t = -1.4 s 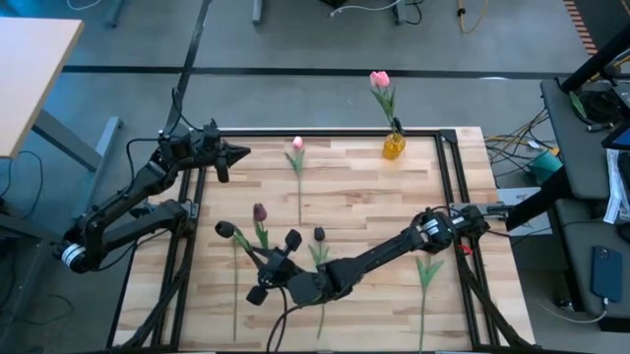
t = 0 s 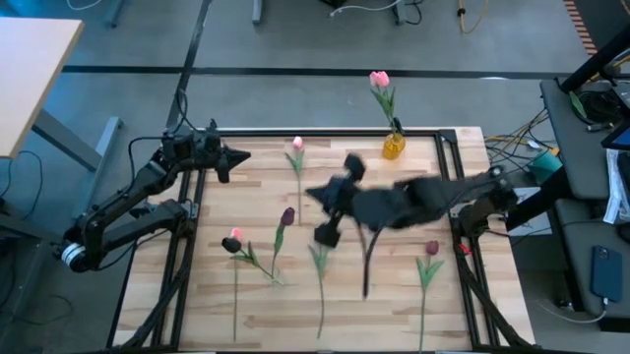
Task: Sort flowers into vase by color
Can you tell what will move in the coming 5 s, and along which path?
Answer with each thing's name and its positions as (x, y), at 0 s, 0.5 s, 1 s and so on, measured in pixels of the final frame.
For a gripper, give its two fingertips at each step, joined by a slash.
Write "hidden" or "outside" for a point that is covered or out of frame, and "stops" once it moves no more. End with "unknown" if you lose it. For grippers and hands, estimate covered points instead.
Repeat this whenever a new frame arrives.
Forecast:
leafless pink tulip: (235, 281) (235, 281) (235, 281) (235, 281) (235, 281) (235, 280) (237, 264) (243, 205) (272, 162) (296, 139) (304, 133)
robot's left gripper: (250, 155)/(250, 155) (244, 175)/(244, 175) (234, 206)/(234, 206) (228, 249)/(228, 249) (229, 249)/(233, 249) (234, 251)/(239, 251) (238, 239)/(238, 239) (238, 182)/(238, 182) (274, 134)/(274, 134) (301, 121)/(301, 121) (311, 117)/(311, 117)
robot's right gripper: (307, 190)/(307, 190) (319, 174)/(319, 174) (334, 156)/(334, 156) (337, 152)/(337, 152) (337, 152)/(337, 152) (337, 151)/(337, 151) (338, 150)/(338, 150) (345, 142)/(345, 141) (340, 141)/(340, 141) (313, 142)/(315, 138) (306, 127)/(308, 123)

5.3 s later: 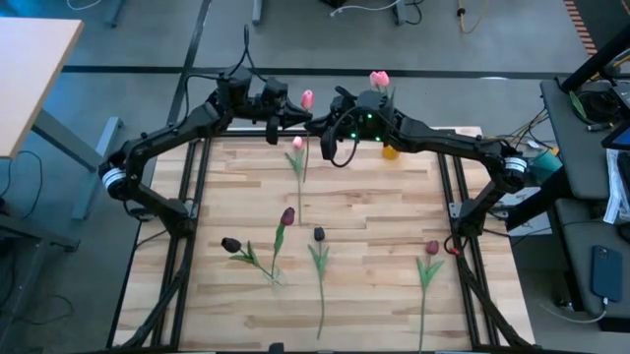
leafless pink tulip: (306, 133) (344, 122) (382, 112) (396, 110) (400, 107) (398, 110) (392, 114) stops
robot's left gripper: (311, 118)/(311, 118) (311, 116)/(310, 120) (311, 117)/(310, 122) (310, 118)/(310, 122) (310, 117)/(310, 121) (310, 118)/(310, 122) (310, 118)/(310, 122) (304, 126)/(306, 130) (302, 149)/(303, 152) (286, 167)/(288, 169) (279, 164)/(280, 167)
robot's right gripper: (306, 124)/(306, 123) (320, 110)/(320, 110) (373, 100)/(373, 100) (397, 98)/(397, 98) (401, 94)/(401, 94) (398, 101)/(398, 101) (397, 107)/(402, 105) (405, 95)/(414, 91) (396, 118)/(398, 116) (373, 173)/(374, 173) (342, 239)/(343, 239)

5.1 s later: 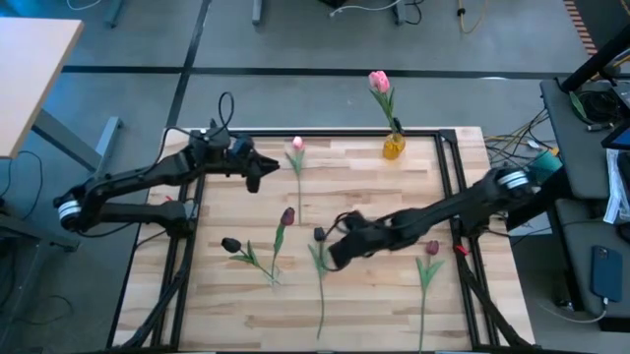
black tulip: (320, 276) (320, 276) (322, 275) (321, 237) (298, 230) (275, 233) (270, 237) (271, 244) (270, 252) stops
robot's left gripper: (278, 163)/(279, 166) (271, 163)/(273, 166) (267, 164)/(268, 167) (264, 163)/(265, 166) (263, 162)/(264, 166) stops
robot's right gripper: (336, 247)/(338, 246) (316, 265)/(325, 261) (317, 269)/(320, 268) (319, 230)/(319, 230) (288, 226)/(288, 226) (273, 224)/(273, 224) (267, 233)/(268, 232) (270, 239)/(270, 239) (268, 254)/(271, 248) (281, 252)/(285, 242) (303, 208)/(303, 208)

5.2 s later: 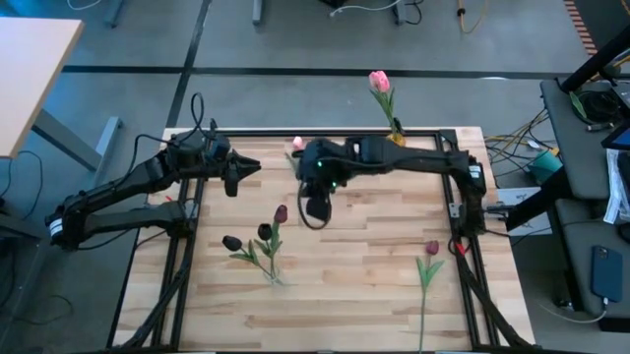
pink tulip with leaves: (298, 176) (298, 176) (298, 176) (298, 176) (299, 174) (302, 165) (304, 155) (328, 139) (381, 113) (406, 99) (409, 94)
robot's left gripper: (259, 164)/(261, 167) (259, 163)/(261, 166) (260, 163)/(261, 166) (260, 163)/(261, 166) (260, 164)/(261, 167) (260, 165)/(261, 168) (260, 163)/(261, 166) (261, 157)/(262, 160) (261, 153)/(262, 156) (260, 146)/(261, 149) (260, 144)/(261, 147)
robot's right gripper: (303, 196)/(303, 196) (299, 186)/(299, 186) (300, 171)/(306, 168) (296, 167)/(303, 166) (297, 173)/(304, 171) (297, 175)/(298, 175) (292, 151)/(293, 151) (317, 147)/(317, 147) (380, 113)/(380, 112) (407, 97)/(407, 97) (406, 92)/(406, 92)

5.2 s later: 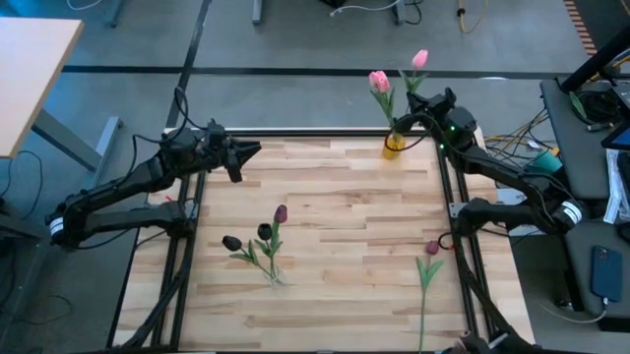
pink tulip with leaves: (411, 92) (405, 103) (399, 111) (393, 111) stops
dark red tulip: (425, 289) (425, 289) (425, 289) (425, 289) (425, 289) (425, 289) (425, 289) (425, 289) (400, 270) (349, 238) (313, 231)
robot's left gripper: (260, 144)/(261, 146) (259, 143)/(261, 146) (260, 145)/(261, 148) (261, 147)/(262, 150) (262, 151)/(263, 154) (263, 158)/(263, 161) (264, 163)/(264, 166) stops
robot's right gripper: (407, 92)/(407, 92) (401, 104)/(402, 104) (395, 114)/(403, 111) (395, 130)/(402, 126) (397, 197)/(399, 196) (416, 256)/(424, 255) (423, 271)/(434, 272) (424, 271)/(433, 272) (404, 259)/(404, 259) (347, 226)/(347, 226) (295, 221)/(295, 221)

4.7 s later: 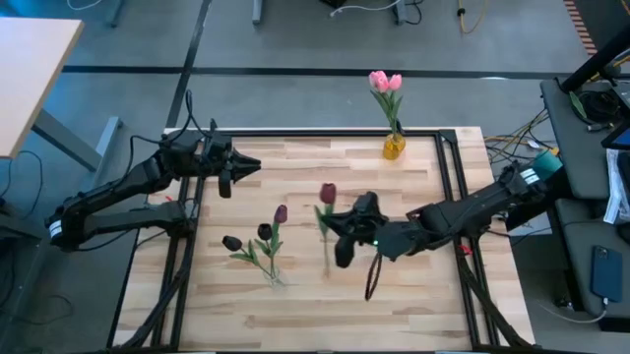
dark red tulip: (326, 226) (304, 235) (283, 244) (262, 253) (264, 258) (260, 260) stops
robot's left gripper: (260, 163)/(261, 167) (260, 163)/(261, 167) (259, 165)/(259, 168) (250, 167)/(251, 171) (251, 167)/(251, 171) (252, 167)/(252, 172) (264, 161)/(264, 161) (281, 165)/(281, 165) (281, 186)/(281, 186) (267, 203)/(267, 203) (257, 202)/(257, 202)
robot's right gripper: (324, 218)/(324, 217) (283, 224)/(283, 224) (258, 237)/(258, 236) (256, 243)/(256, 243) (262, 261)/(265, 253) (278, 253)/(280, 245) (320, 201)/(320, 201) (360, 182)/(360, 181) (372, 186)/(372, 186) (391, 196)/(391, 196) (398, 196)/(398, 196)

